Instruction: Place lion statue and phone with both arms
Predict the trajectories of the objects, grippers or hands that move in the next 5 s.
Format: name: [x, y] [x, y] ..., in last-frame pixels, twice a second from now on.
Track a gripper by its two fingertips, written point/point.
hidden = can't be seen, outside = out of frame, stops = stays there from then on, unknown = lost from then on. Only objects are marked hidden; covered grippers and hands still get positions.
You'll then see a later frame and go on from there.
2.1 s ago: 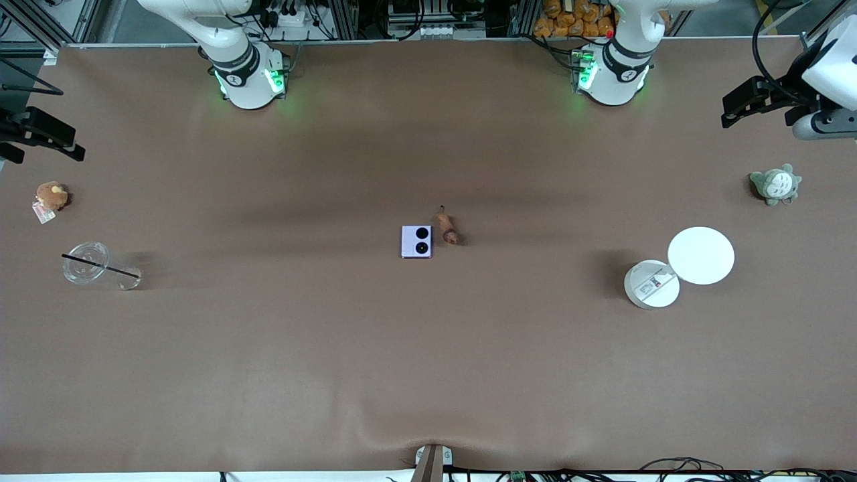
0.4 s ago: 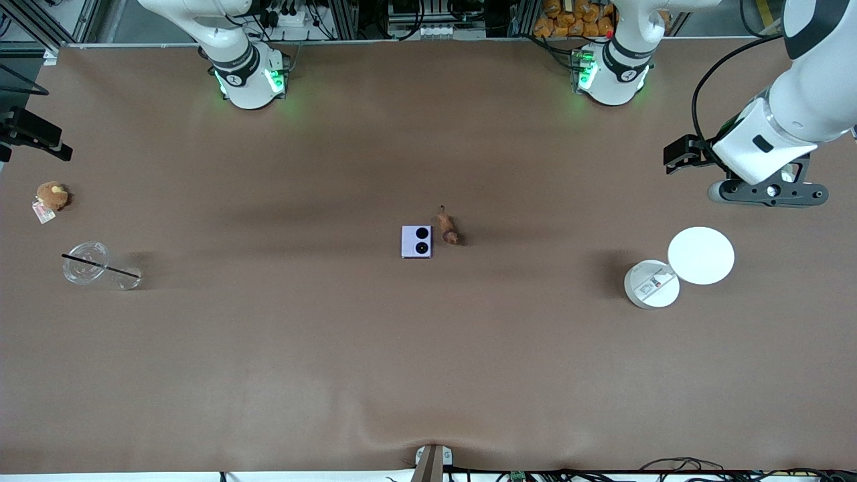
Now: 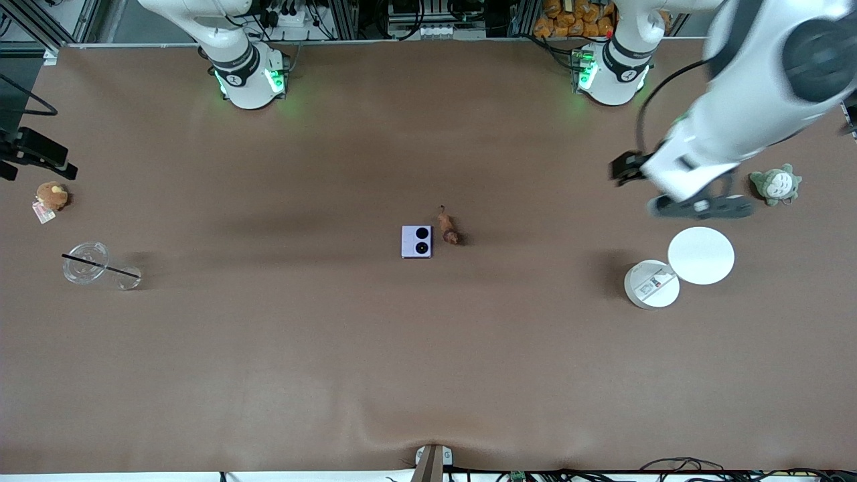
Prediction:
robot's left gripper: [620, 184]/[673, 184] [525, 217]/[572, 214] [481, 224]/[523, 221] [466, 233]/[505, 231] [451, 236]/[487, 230] [433, 238]/[465, 226] [436, 239]/[461, 228] [447, 243]/[460, 238] [515, 285]/[529, 281] [569, 299]/[584, 299] [603, 306]/[618, 307]
robot's right gripper: [19, 176]/[74, 175] [22, 178]/[77, 177] [20, 178]/[74, 177] [51, 188]/[100, 187] [149, 212]/[190, 203] [244, 247]/[277, 239] [285, 256]/[318, 247] [312, 254]/[346, 250] [344, 244]/[378, 249] [384, 243]/[418, 249] [399, 250]/[433, 254]

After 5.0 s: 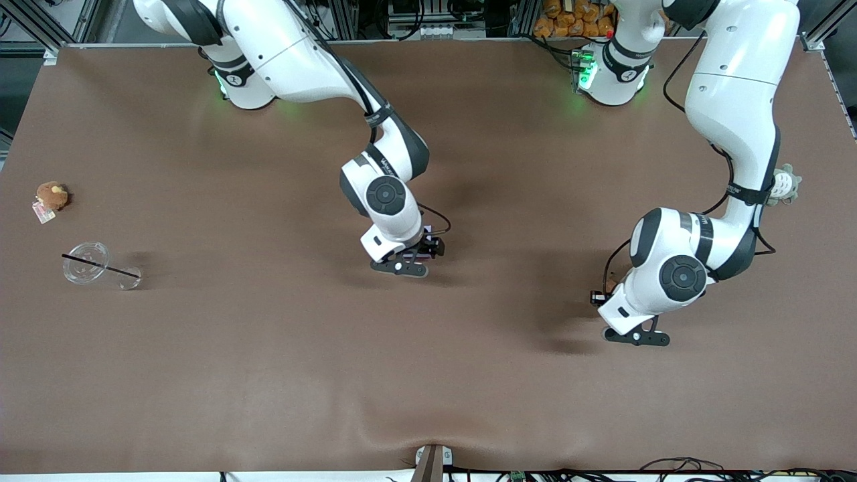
lavender flip phone: [416, 241] [416, 241] [416, 241] [416, 241] [416, 242] [370, 256] [294, 279] [199, 293] [182, 290] [172, 275] [171, 275]
robot's left gripper: [603, 306]/[617, 307] [598, 301]/[612, 302] [604, 299]/[622, 300] [597, 304]/[635, 306] [603, 303]/[645, 305] [640, 272]/[689, 272] [674, 239]/[729, 237] [717, 187]/[775, 186] [732, 143]/[789, 142] [722, 138]/[778, 138] [722, 133]/[777, 133]
robot's right gripper: [399, 251]/[432, 255] [399, 251]/[432, 253] [397, 248]/[430, 250] [399, 246]/[430, 247] [400, 245]/[429, 248] [379, 248]/[409, 252] [297, 279]/[328, 284] [178, 301]/[210, 303] [164, 295]/[198, 296] [157, 275]/[188, 277] [154, 280]/[184, 282]

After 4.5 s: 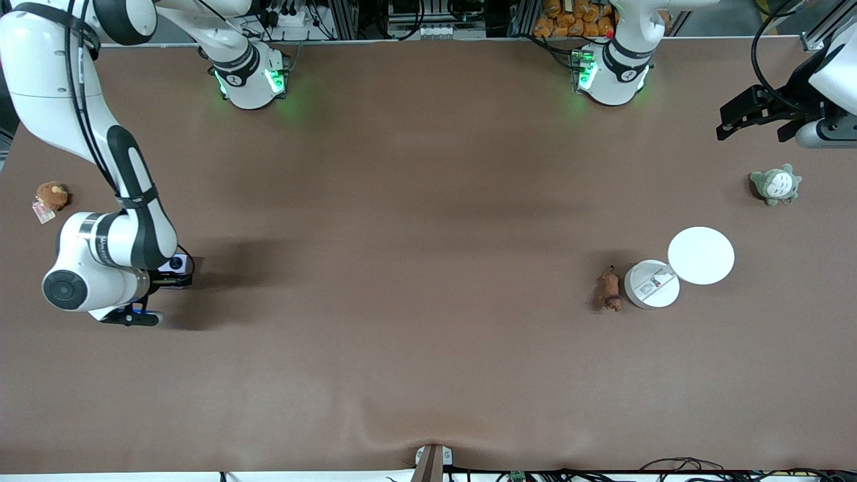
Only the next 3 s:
robot's right gripper: [155, 275]/[186, 277] [154, 280]/[184, 282] [148, 281]/[183, 283] [136, 307]/[176, 308] [117, 297]/[167, 295] [105, 244]/[156, 243] [69, 187]/[122, 186]

